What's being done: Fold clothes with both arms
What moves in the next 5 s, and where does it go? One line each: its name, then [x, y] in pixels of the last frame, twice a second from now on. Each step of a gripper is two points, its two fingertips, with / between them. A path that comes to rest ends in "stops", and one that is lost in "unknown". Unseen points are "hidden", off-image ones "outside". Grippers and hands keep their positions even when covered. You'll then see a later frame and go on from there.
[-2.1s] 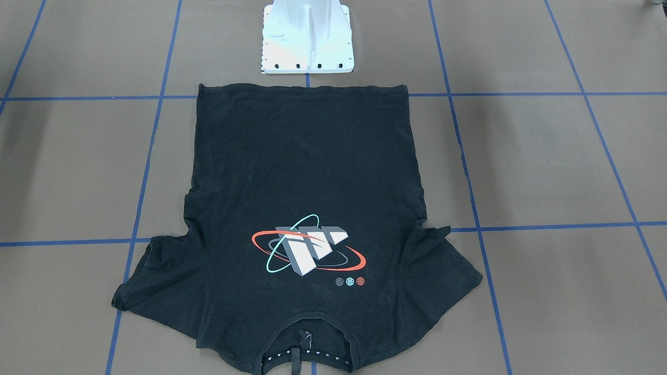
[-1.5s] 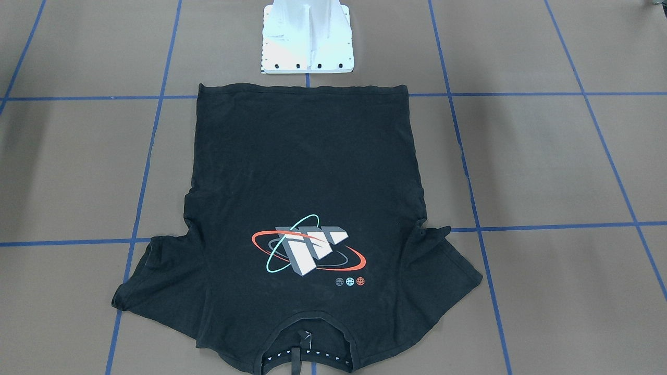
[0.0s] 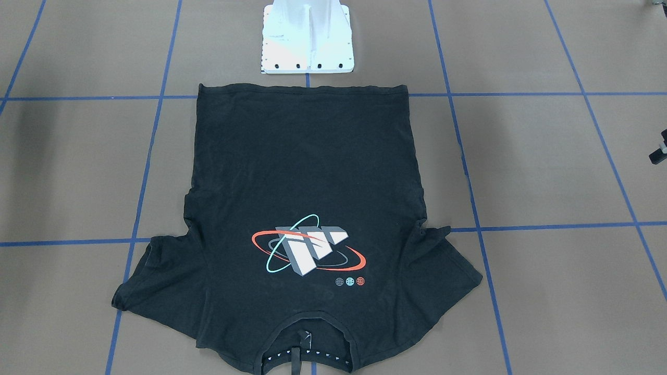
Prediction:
robot's left gripper: outside/[651, 161] outside/[650, 195] outside/[640, 245] outside/[631, 250] stops
robot's right gripper: outside outside [50, 274]/[2, 279] [114, 305]/[71, 306] [135, 303]/[95, 304] [135, 301]/[100, 302] [126, 305]/[112, 305] [125, 309]/[123, 309] [144, 324]/[143, 324] [221, 306]/[220, 306] [269, 298]/[269, 298]

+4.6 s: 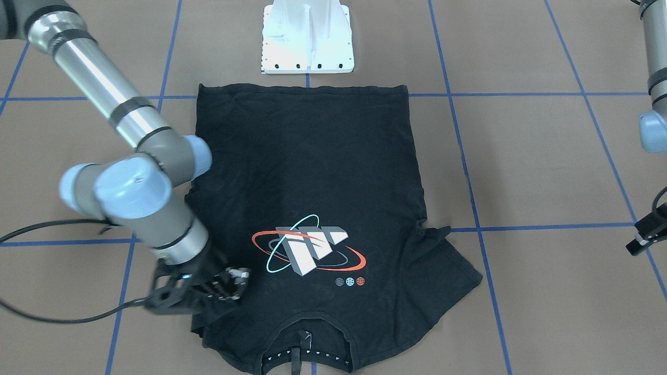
robot's left gripper: outside/[630, 251] outside/[630, 250] [646, 258]/[609, 251] [520, 266]/[487, 261] [491, 285]/[460, 282] [493, 284]/[464, 282] [490, 280]/[463, 278] [484, 277]/[458, 275] [487, 278]/[463, 277] [485, 278]/[464, 277] [482, 278]/[465, 278]
robot's right gripper: [236, 303]/[235, 303] [269, 300]/[268, 300] [267, 313]/[251, 312] [252, 328]/[207, 325] [248, 330]/[204, 327] [250, 329]/[205, 326] [251, 328]/[207, 325] [247, 331]/[203, 327] stops

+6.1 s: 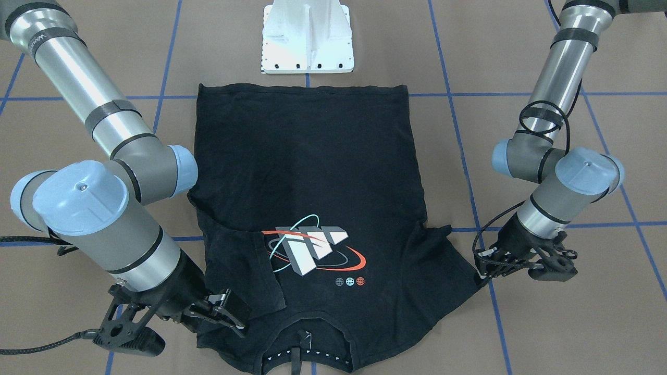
robot's left gripper: [476, 282]/[475, 282] [424, 274]/[423, 274] [368, 271]/[368, 271] [366, 282]/[365, 282] [366, 274]/[352, 277] [385, 225]/[356, 222] [432, 161]/[409, 151] [454, 126]/[435, 114] [427, 113]/[408, 102] [414, 103]/[396, 92] [419, 101]/[401, 92]
robot's right gripper: [243, 331]/[198, 327] [237, 330]/[193, 326] [228, 322]/[185, 319] [225, 321]/[183, 318] [226, 311]/[184, 309] [210, 245]/[175, 247] [198, 175]/[171, 176] [193, 139]/[170, 143] [200, 121]/[178, 126] [190, 107]/[169, 111] [209, 86]/[188, 92]

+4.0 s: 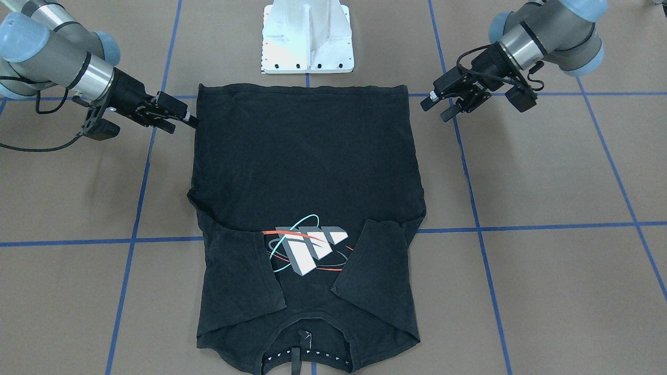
robot's left gripper: [426, 112]/[407, 101] [414, 103]/[396, 92] [420, 101]/[401, 92] [427, 91]/[409, 81] [430, 88]/[412, 78] stops
robot's right gripper: [200, 120]/[178, 125] [190, 106]/[169, 111] [210, 85]/[188, 91] [215, 78]/[193, 84] [216, 82]/[194, 86] [213, 86]/[199, 89] [209, 89]/[198, 90] [207, 89]/[196, 91] [209, 89]/[197, 91] [210, 89]/[200, 90] [205, 90]/[204, 90]

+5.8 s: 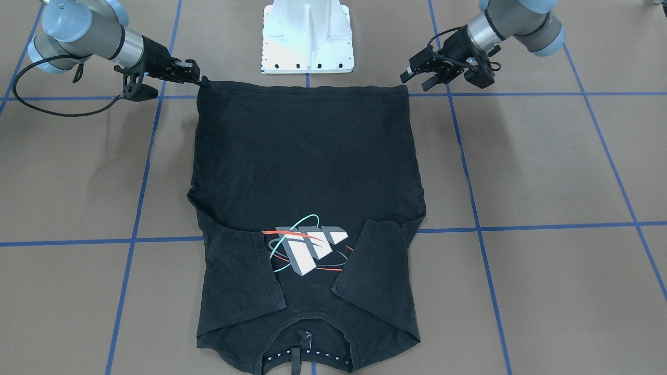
black printed T-shirt: [306, 224] [306, 224] [306, 224] [306, 224] [306, 224] [306, 224] [306, 223] [306, 213] [306, 199] [307, 193] [307, 188]
robot's left gripper: [421, 89]/[401, 81] [413, 89]/[394, 84] [413, 92]/[394, 88] [406, 93]/[388, 89] [405, 96]/[389, 93] [400, 96]/[391, 94] [392, 90]/[392, 90] [388, 72]/[388, 72] [386, 47]/[386, 46] [381, 29]/[380, 28] [383, 36]/[383, 36]
robot's right gripper: [207, 84]/[206, 84] [208, 84]/[207, 84] [211, 83]/[210, 83] [214, 83]/[213, 83] [214, 83]/[213, 83] [214, 83]/[213, 83] [209, 82]/[209, 82] [202, 75]/[201, 75] [185, 60]/[185, 60] [178, 44]/[177, 45] [180, 70]/[180, 71]

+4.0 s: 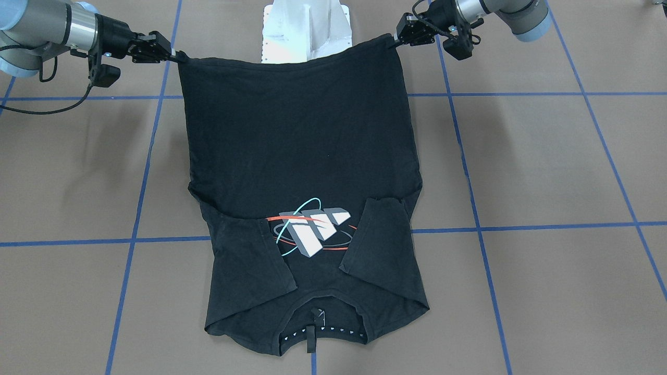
black printed T-shirt: [306, 198] [307, 193] [307, 188] [309, 200] [311, 217] [311, 224] [311, 230] [311, 235] [312, 237] [314, 240] [315, 243]
robot's left gripper: [386, 46]/[386, 46] [380, 28]/[380, 27] [384, 37]/[383, 37] [386, 73]/[386, 73] [405, 104]/[404, 104] [420, 130]/[420, 129] [434, 160]/[433, 160] [434, 192]/[434, 192] [435, 215]/[435, 215] [447, 224]/[446, 224] [460, 243]/[459, 244]
robot's right gripper: [185, 59]/[184, 59] [178, 44]/[177, 44] [181, 73]/[180, 73] [185, 123]/[185, 123] [176, 163]/[175, 163] [160, 196]/[159, 196] [165, 227]/[165, 227] [173, 249]/[173, 249] [198, 258]/[198, 258] [183, 272]/[183, 272] [167, 284]/[166, 284]

